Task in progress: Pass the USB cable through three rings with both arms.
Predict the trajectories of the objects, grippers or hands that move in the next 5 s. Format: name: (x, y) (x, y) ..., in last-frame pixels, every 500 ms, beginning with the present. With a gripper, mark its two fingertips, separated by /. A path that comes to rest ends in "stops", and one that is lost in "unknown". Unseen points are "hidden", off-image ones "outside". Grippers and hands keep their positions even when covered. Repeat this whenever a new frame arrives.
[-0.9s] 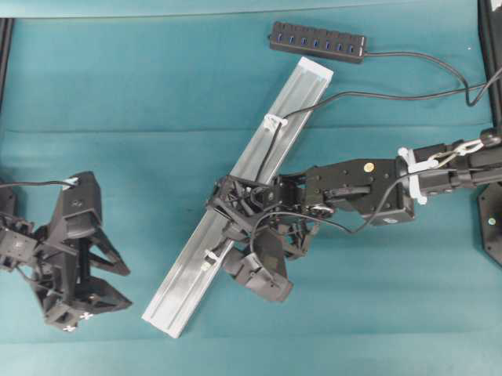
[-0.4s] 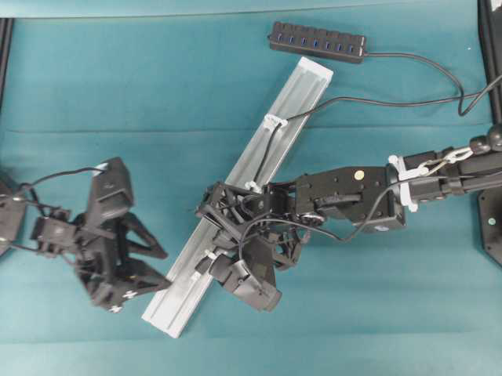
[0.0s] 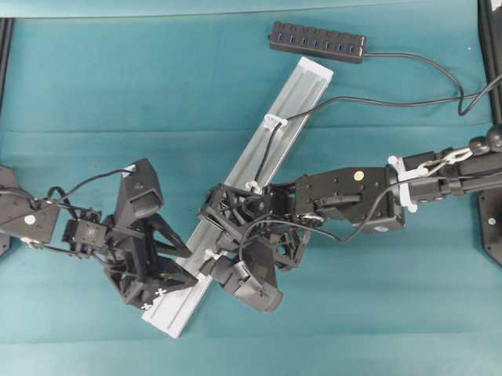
black USB cable: (358, 99) (358, 99) (356, 97) (356, 97) (356, 97) (356, 97) (354, 99) (348, 103) (340, 107) (338, 106) (337, 105)
robot's left gripper: (190, 250)/(199, 284) (197, 251)/(205, 284) (196, 254)/(210, 288) (206, 264)/(211, 274) (208, 266)/(210, 270) (208, 266)/(210, 271) (205, 266)/(207, 270) (184, 288)/(186, 292) (181, 290)/(183, 295) (178, 287)/(179, 291) (173, 268)/(182, 290)
robot's right gripper: (223, 248)/(218, 244) (222, 247)/(216, 243) (221, 243)/(215, 239) (220, 243)/(215, 239) (221, 242)/(215, 238) (236, 249)/(211, 232) (234, 249)/(197, 215) (244, 239)/(210, 202) (245, 238)/(211, 200) (242, 238)/(212, 195) (239, 238)/(211, 193)

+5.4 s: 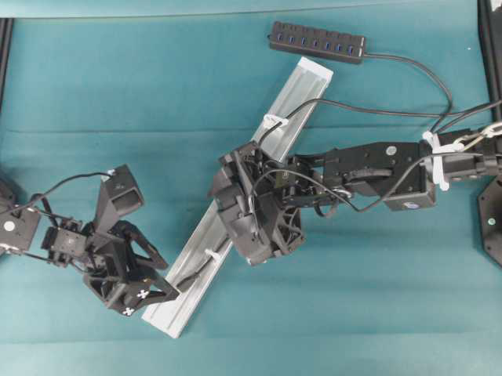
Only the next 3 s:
black USB cable: (336, 103) (328, 102) (320, 102) (311, 103) (315, 102) (320, 100) (320, 100)
robot's left gripper: (167, 262)/(181, 295) (153, 245)/(155, 289) (141, 219)/(127, 275) (99, 157)/(80, 221) (79, 132)/(62, 200) (70, 111)/(60, 175) (68, 111)/(59, 175)
robot's right gripper: (231, 237)/(207, 188) (226, 226)/(206, 169) (247, 205)/(237, 138) (282, 170)/(281, 100) (328, 151)/(333, 81) (373, 148)/(379, 79) (394, 151)/(400, 82)

